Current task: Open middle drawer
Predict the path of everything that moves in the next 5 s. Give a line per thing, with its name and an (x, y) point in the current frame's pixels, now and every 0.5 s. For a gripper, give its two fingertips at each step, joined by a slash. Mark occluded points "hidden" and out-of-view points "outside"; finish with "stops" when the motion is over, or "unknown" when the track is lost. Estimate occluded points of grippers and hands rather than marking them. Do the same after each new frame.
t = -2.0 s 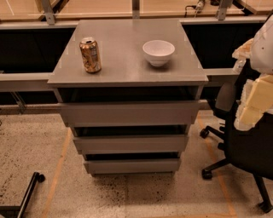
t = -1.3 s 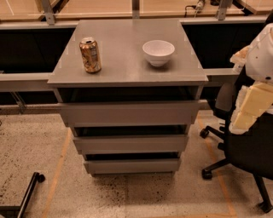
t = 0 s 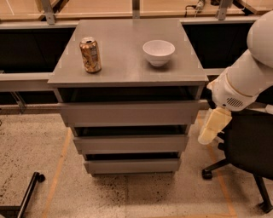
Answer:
robot gripper: (202, 142)/(208, 86) (186, 146)/(192, 97) (176, 148)/(182, 105) (176, 152)/(182, 110) (173, 159)/(180, 118) (171, 166)/(176, 127) (168, 170)/(172, 133) (168, 171)/(172, 134) (168, 172)/(174, 136) (168, 166)/(175, 132) (167, 162)/(174, 130)

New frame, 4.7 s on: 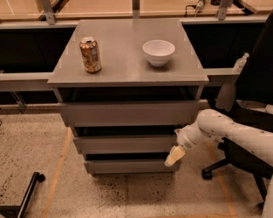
gray drawer: (131, 141) (131, 141) (131, 141) (130, 141) (130, 142) (130, 147) (131, 153) (131, 155) (131, 157) (131, 159) (131, 160)
robot gripper: (168, 164)/(175, 131) (166, 161)/(174, 129) (164, 160)/(173, 130) (162, 158)/(172, 131) (160, 154)/(170, 133) (161, 154)/(165, 141) (160, 163)/(164, 141) (159, 176)/(168, 147) (158, 183)/(167, 157) (159, 187)/(165, 163) (161, 188)/(165, 160)

